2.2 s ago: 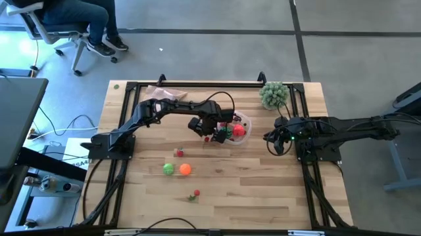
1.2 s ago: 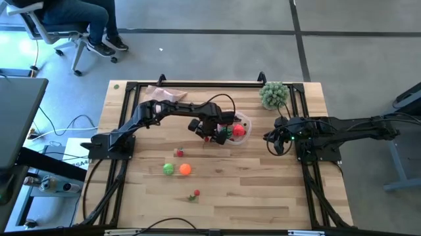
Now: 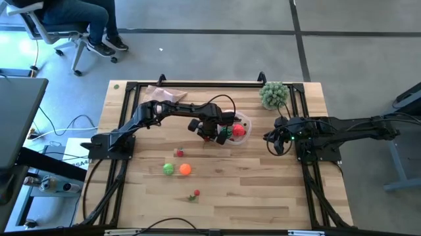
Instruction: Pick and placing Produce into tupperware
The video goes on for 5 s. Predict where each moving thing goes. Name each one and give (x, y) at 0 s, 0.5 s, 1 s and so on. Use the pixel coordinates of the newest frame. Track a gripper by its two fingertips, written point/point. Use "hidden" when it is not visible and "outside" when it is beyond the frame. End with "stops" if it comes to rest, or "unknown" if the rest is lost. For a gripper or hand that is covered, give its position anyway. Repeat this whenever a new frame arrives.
small red toy strawberry: (207, 140) (210, 133) (225, 121) hidden hidden hidden hidden hidden hidden (223, 120) (223, 120)
robot's left gripper: (205, 139)/(208, 140) (207, 135)/(210, 136) (231, 112)/(234, 113) (233, 121)/(235, 121) (231, 124)/(234, 125) (230, 124)/(235, 125) (227, 121)/(233, 123) (208, 126)/(214, 127) (194, 130)/(202, 132) (175, 131)/(183, 131) (174, 147)/(182, 146)

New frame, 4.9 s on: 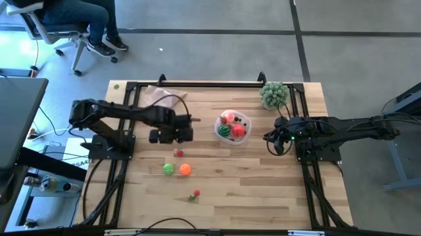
robot's left gripper: (172, 144)/(180, 144) (177, 153)/(184, 153) (176, 151)/(184, 151) (174, 151)/(186, 151) (176, 152)/(186, 152) (177, 153)/(184, 153) (178, 153)/(184, 153) (178, 153)/(184, 152) (186, 143)/(192, 143) (212, 119)/(218, 119) (227, 123)/(233, 124)

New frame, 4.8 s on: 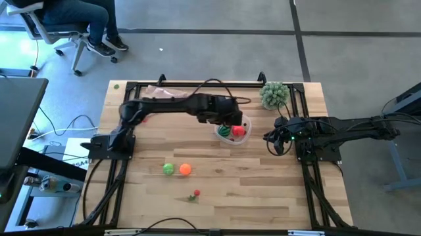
robot's left gripper: (223, 120)/(230, 120) (228, 125)/(234, 126) (228, 123)/(234, 124) (226, 122)/(235, 123) (219, 118)/(229, 120) (201, 135)/(209, 138) (180, 139)/(188, 142) (174, 155)/(183, 156) (180, 168)/(188, 169) (178, 169)/(193, 171) (179, 167)/(194, 170)

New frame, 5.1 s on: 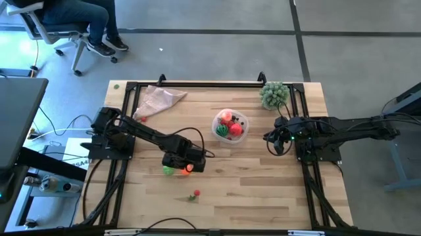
robot's left gripper: (180, 168)/(195, 171) (178, 169)/(193, 172) (177, 170)/(192, 174) (178, 170)/(192, 173) (179, 170)/(191, 173) (180, 171)/(190, 173) (180, 171)/(190, 173) (181, 171)/(190, 173) (182, 166)/(192, 168) (201, 133)/(212, 135) (222, 112)/(232, 114)

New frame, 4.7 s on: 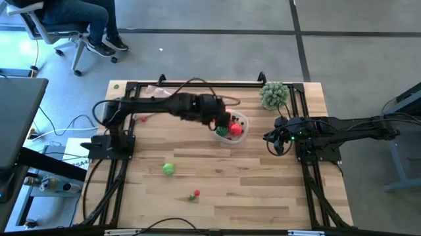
robot's left gripper: (210, 117)/(220, 119) (226, 115)/(236, 117) (225, 122)/(235, 124) (223, 124)/(233, 126) (223, 124)/(233, 126) (222, 124)/(234, 127) (218, 120)/(231, 124) (202, 148)/(214, 151) (189, 165)/(202, 169) (187, 162)/(200, 165) (176, 165)/(188, 170)

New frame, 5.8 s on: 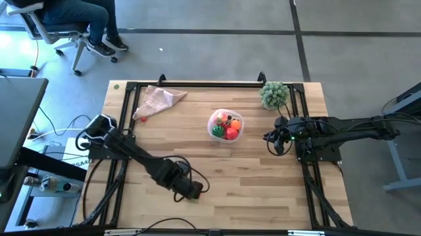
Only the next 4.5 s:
robot's left gripper: (180, 187)/(192, 192) (187, 193)/(199, 198) (191, 192)/(202, 196) (191, 192)/(202, 196) (191, 192)/(202, 195) (192, 192)/(201, 195) (194, 192)/(199, 194) (194, 192)/(199, 194) (199, 187)/(204, 189) (223, 139)/(228, 140)

